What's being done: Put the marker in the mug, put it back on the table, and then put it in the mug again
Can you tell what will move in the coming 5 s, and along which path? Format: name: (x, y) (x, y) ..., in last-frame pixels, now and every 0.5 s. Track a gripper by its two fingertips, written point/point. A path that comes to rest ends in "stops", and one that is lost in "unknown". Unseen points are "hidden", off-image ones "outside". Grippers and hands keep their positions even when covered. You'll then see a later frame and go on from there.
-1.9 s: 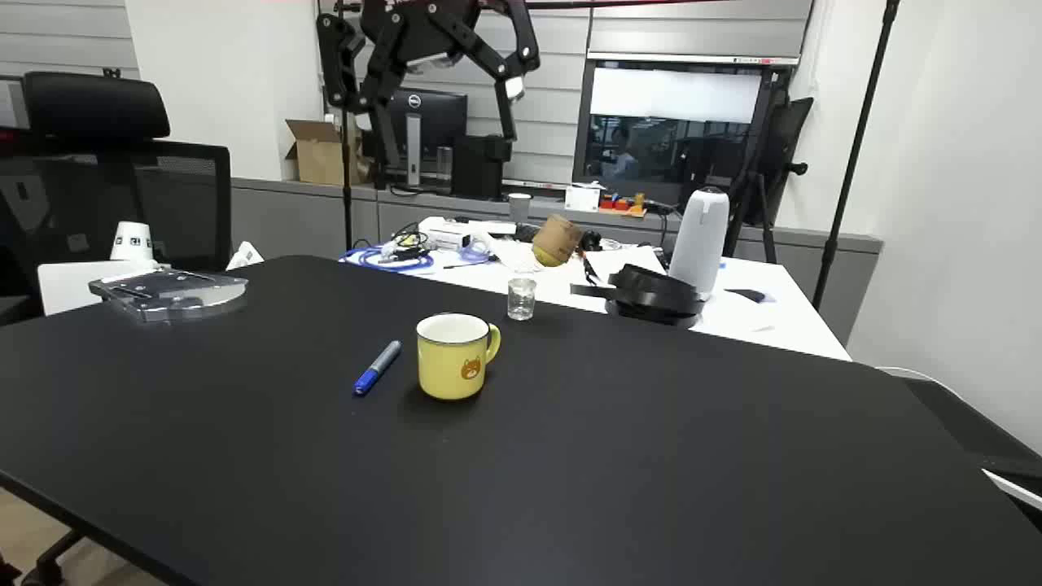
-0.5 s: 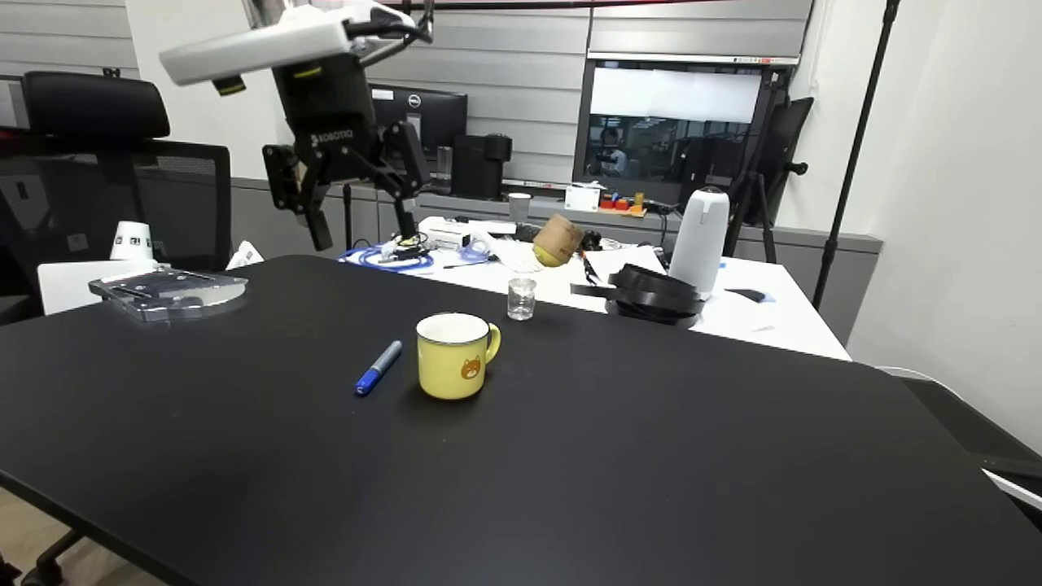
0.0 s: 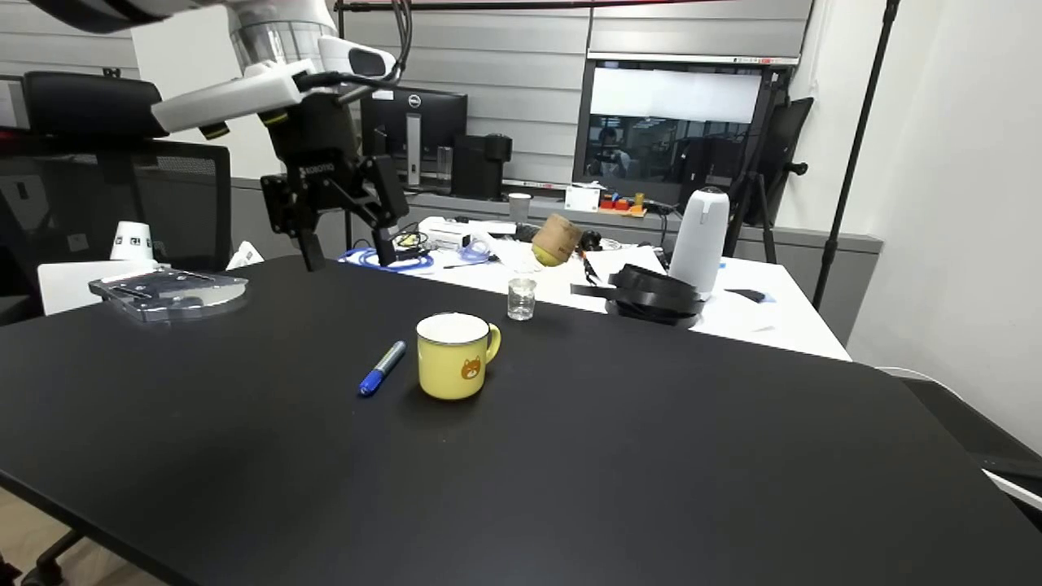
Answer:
blue and grey marker: (383, 368) (383, 368) (383, 368) (384, 369) (385, 370) (386, 371) (392, 340) (429, 264) (492, 236) (480, 275) (445, 298)
gripper: (386, 262)/(321, 268) (369, 310)/(302, 308) (384, 357)/(322, 353) (402, 354)/(344, 352) (412, 362)/(373, 362) (396, 369)/(382, 369) (403, 340)/(390, 341) (439, 266)/(425, 268) (498, 234)/(485, 237) (486, 279)/(473, 281) (452, 298)/(440, 298)

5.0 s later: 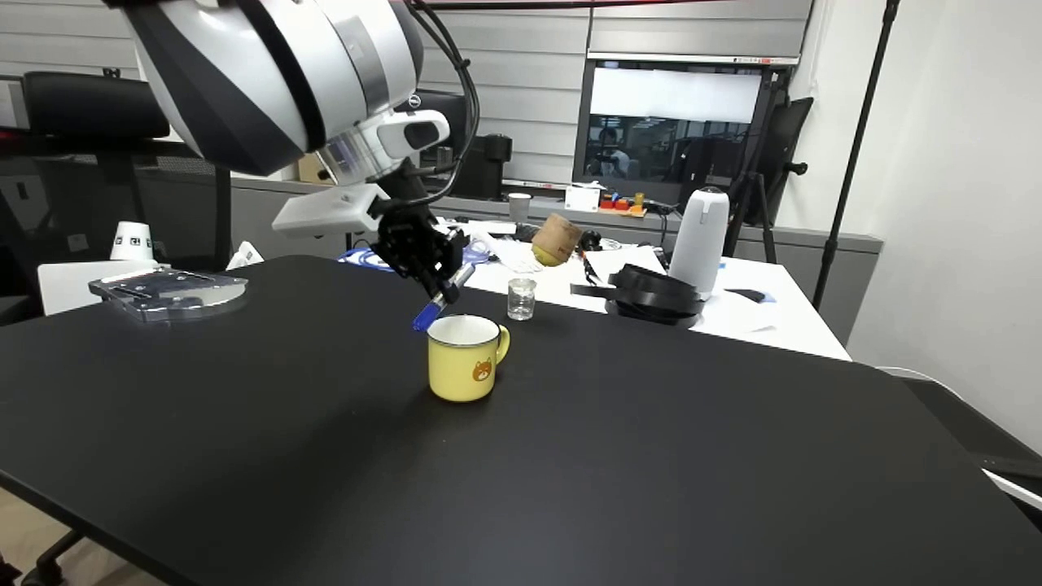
blue and grey marker: (445, 298) (454, 287) (471, 296) (481, 309) (493, 347) stops
gripper: (452, 298)/(440, 298) (459, 288)/(448, 288) (479, 298)/(468, 298) (486, 308)/(474, 308) (496, 311)/(462, 309) (499, 290)/(456, 287) (467, 323)/(425, 316) (483, 263)/(434, 256) (512, 267)/(460, 262) (537, 283)/(489, 276) (542, 333)/(498, 320)

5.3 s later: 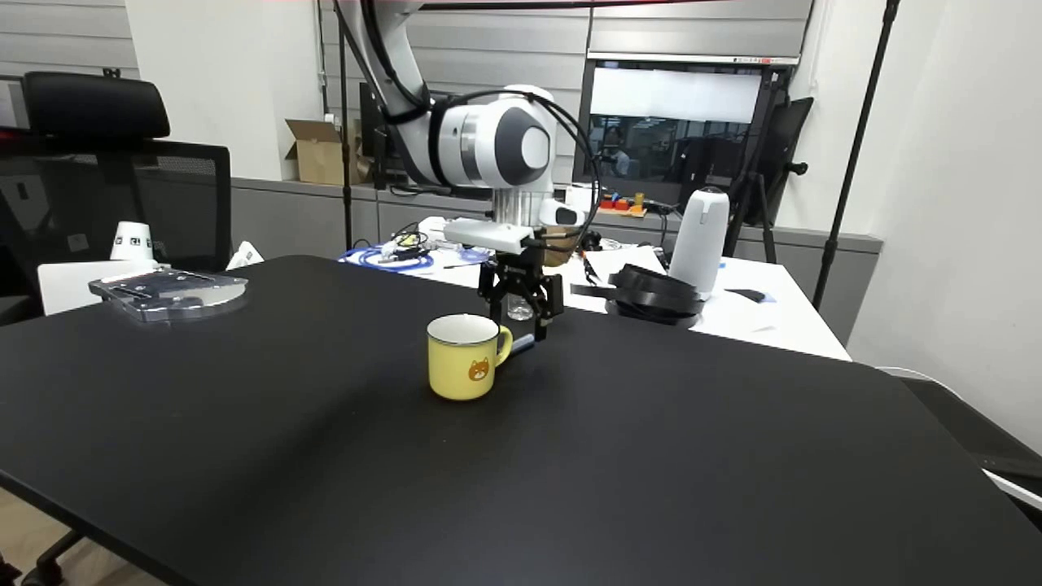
blue and grey marker: (500, 350) (500, 350) (500, 350) (506, 332) (494, 279) (467, 243) (444, 256) (443, 293) (440, 315) (444, 319) (453, 333)
gripper: (538, 340)/(497, 327) (535, 350)/(502, 338) (528, 351)/(516, 346) (535, 334)/(526, 330) (520, 284)/(511, 282) (492, 243)/(481, 245) (466, 268)/(453, 269) (466, 314)/(452, 314) (459, 339)/(444, 338) (461, 335)/(447, 333) (476, 333)/(441, 329)

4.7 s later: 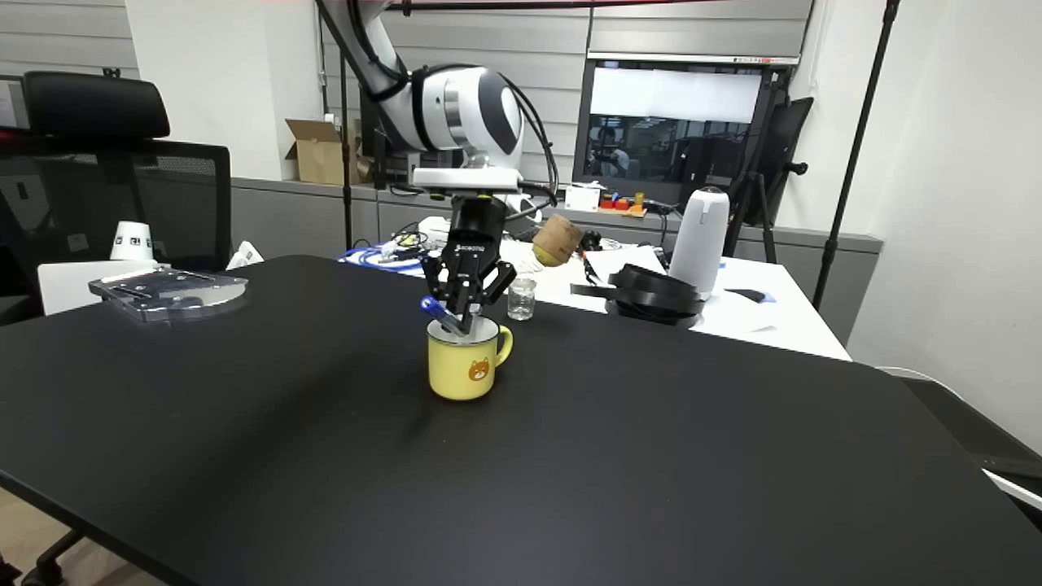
blue and grey marker: (446, 319) (457, 341) stops
gripper: (463, 334)/(448, 333) (484, 331)/(439, 326) (504, 282)/(445, 281) (504, 216)/(443, 224) (490, 229)/(427, 233) (484, 238)/(423, 248) (473, 263)/(410, 278) (473, 281)/(402, 297) (462, 328)/(392, 339) (468, 332)/(400, 341) (476, 325)/(409, 334)

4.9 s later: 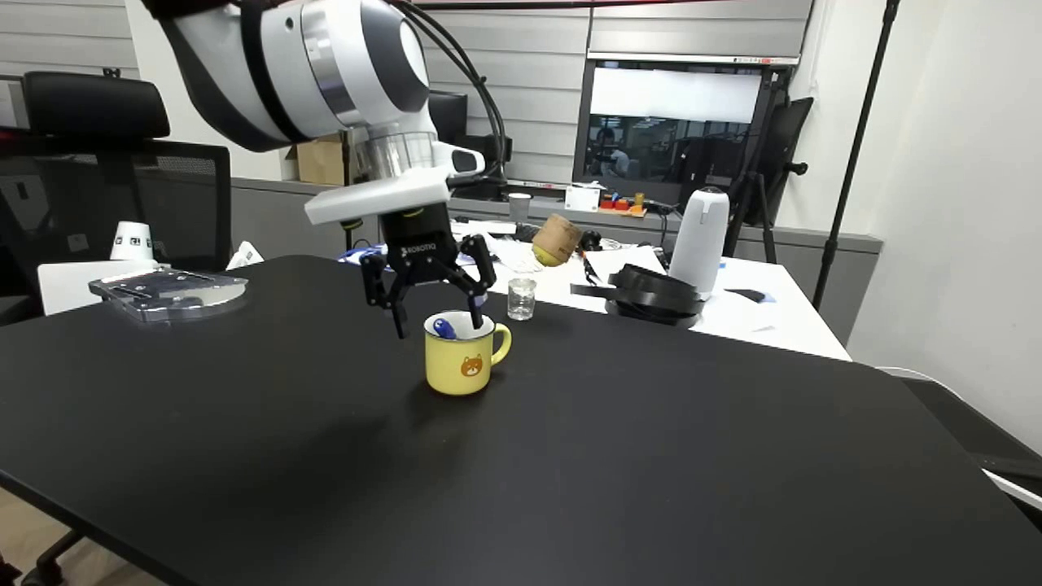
blue and grey marker: (456, 345) (456, 345) (460, 346) (468, 346) (470, 338) (449, 304) (408, 255) (384, 274) (370, 334) (367, 392) (358, 391)
gripper: (476, 326)/(409, 335) (477, 323)/(412, 333) (476, 326)/(420, 334) (464, 338)/(441, 342) (464, 331)/(450, 333) (441, 299)/(426, 301) (402, 240)/(387, 244) (386, 269)/(370, 272) (375, 316)/(355, 320) (384, 335)/(321, 344) (387, 339)/(301, 348)

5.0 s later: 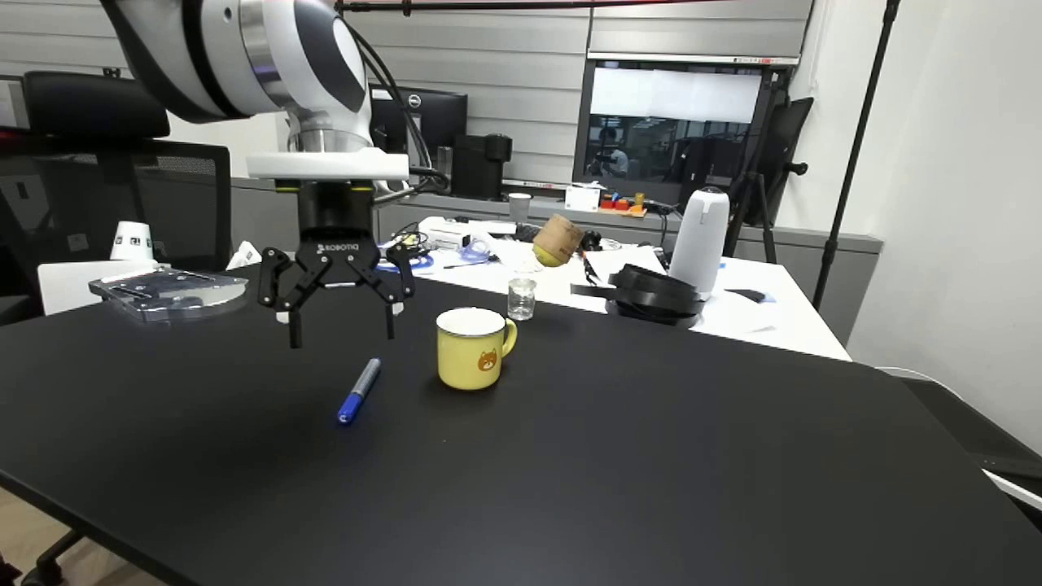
blue and grey marker: (358, 391) (357, 391) (365, 391) (355, 391) (345, 391) (353, 373) (395, 320) (437, 267) (458, 264) (469, 287) (479, 310)
gripper: (387, 339)/(301, 348) (375, 351)/(301, 353) (382, 349)/(310, 352) (403, 359)/(336, 366) (377, 385)/(333, 386) (357, 377)/(342, 376) (379, 333)/(365, 333) (442, 247)/(429, 251) (464, 250)/(452, 254) (462, 279)/(450, 282) (481, 283)/(463, 287)

